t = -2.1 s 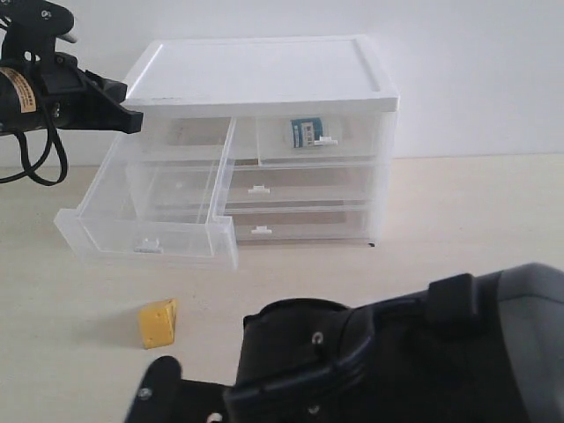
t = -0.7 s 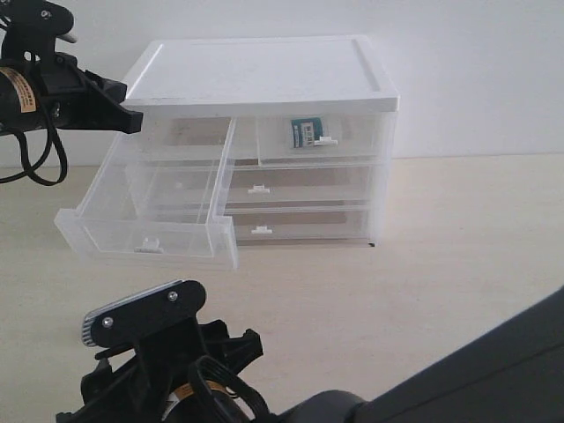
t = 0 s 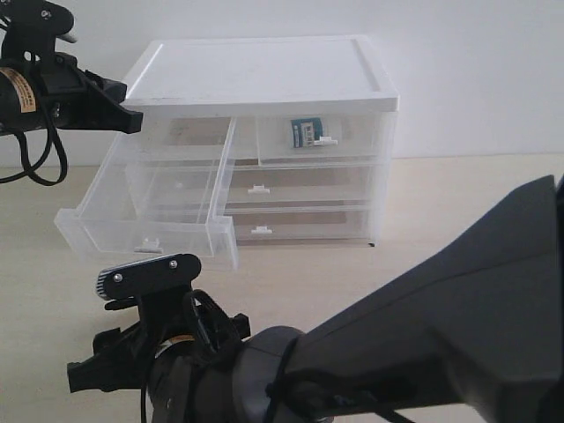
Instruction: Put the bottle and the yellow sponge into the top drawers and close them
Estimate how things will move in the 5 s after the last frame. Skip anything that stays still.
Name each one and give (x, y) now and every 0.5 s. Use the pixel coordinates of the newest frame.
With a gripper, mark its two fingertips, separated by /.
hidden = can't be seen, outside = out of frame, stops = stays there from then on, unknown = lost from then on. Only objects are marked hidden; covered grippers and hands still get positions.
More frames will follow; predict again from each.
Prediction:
yellow sponge: hidden hidden hidden hidden hidden hidden hidden hidden (152, 260) (152, 234) (152, 204)
robot's left gripper: (120, 92)/(123, 94) (120, 92)/(123, 94) (120, 92)/(123, 94) (120, 92)/(123, 94) (120, 92)/(123, 94) (120, 92)/(123, 93) (120, 92)/(123, 94) (120, 93)/(123, 94) (120, 93)/(123, 94) (120, 93)/(123, 94) (104, 78)/(108, 80)
robot's right gripper: (117, 340)/(182, 321) (120, 341)/(165, 324) (148, 335)/(148, 335) (117, 332)/(180, 305) (121, 329)/(174, 308) (134, 334)/(164, 321) (108, 395)/(140, 372) outside (131, 328)/(161, 285) (143, 165)/(177, 139) (134, 181)/(163, 159)

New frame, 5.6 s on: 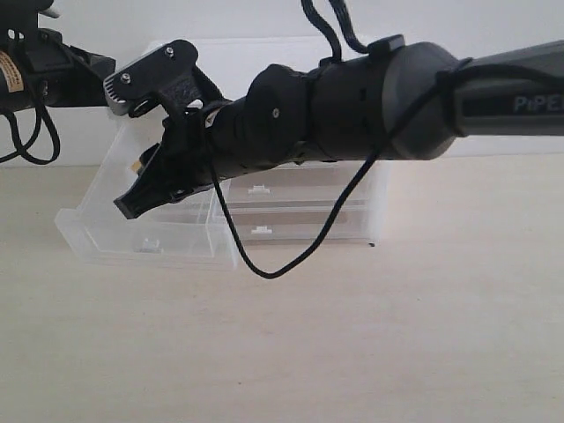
yellow sponge: (152, 169) (179, 202) (178, 201) (174, 199) (183, 193) hidden hidden hidden hidden hidden (190, 177)
small clear plastic drawer: (156, 194) (156, 194) (156, 194) (156, 194) (170, 192) (180, 191) (180, 191) (175, 189) (168, 185) (170, 178) (179, 172)
robot's right gripper: (146, 178)/(170, 160) (144, 178)/(180, 151) (170, 215)/(171, 214) (184, 257)/(184, 256) (220, 250)/(221, 250) (187, 272)/(187, 272) (147, 234)/(148, 234) (127, 195)/(128, 195) (170, 251)/(171, 251) (187, 190)/(187, 190) (176, 187)/(176, 187)

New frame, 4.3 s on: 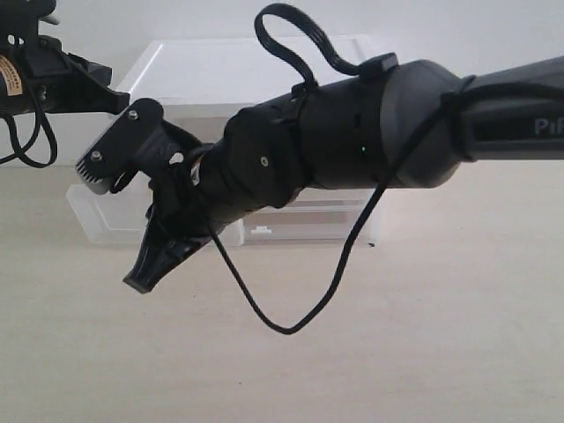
yellow sponge: hidden (190, 177) hidden hidden (192, 181) (192, 181) (189, 181) (186, 181) (185, 182) (185, 182) (195, 148)
small clear plastic drawer: (164, 182) (179, 172) (179, 172) (177, 174) (177, 174) (177, 174) (174, 174) (171, 174) (170, 174) (170, 174) (187, 151)
robot's left gripper: (104, 74)/(107, 75) (104, 74)/(107, 75) (104, 73)/(108, 74) (98, 65)/(102, 66) (27, 46)/(31, 48) (128, 146)/(131, 151) (166, 158)/(173, 189) (156, 183)/(156, 189) (142, 129)/(149, 181) (124, 222)/(126, 224) (174, 187)/(177, 188)
robot's right gripper: (161, 229)/(162, 229) (188, 184)/(188, 184) (165, 192)/(165, 192) (184, 198)/(184, 197) (300, 129)/(300, 129) (346, 93)/(346, 93) (343, 111)/(343, 111) (343, 111)/(343, 111) (344, 115)/(344, 115) (341, 112)/(341, 112) (339, 112)/(339, 112)

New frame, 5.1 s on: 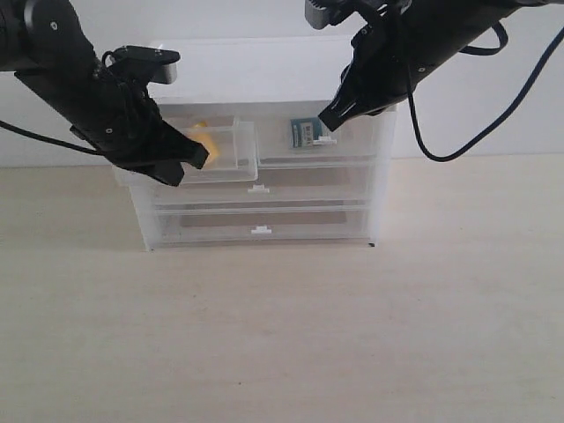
robot's left gripper: (177, 177)/(180, 178) (184, 161)/(186, 161) (152, 130)/(155, 131) outside outside outside outside outside outside outside outside
robot's right gripper: (339, 112)/(339, 112) (338, 114)/(338, 114) (397, 154)/(397, 153) outside outside outside outside outside outside outside outside

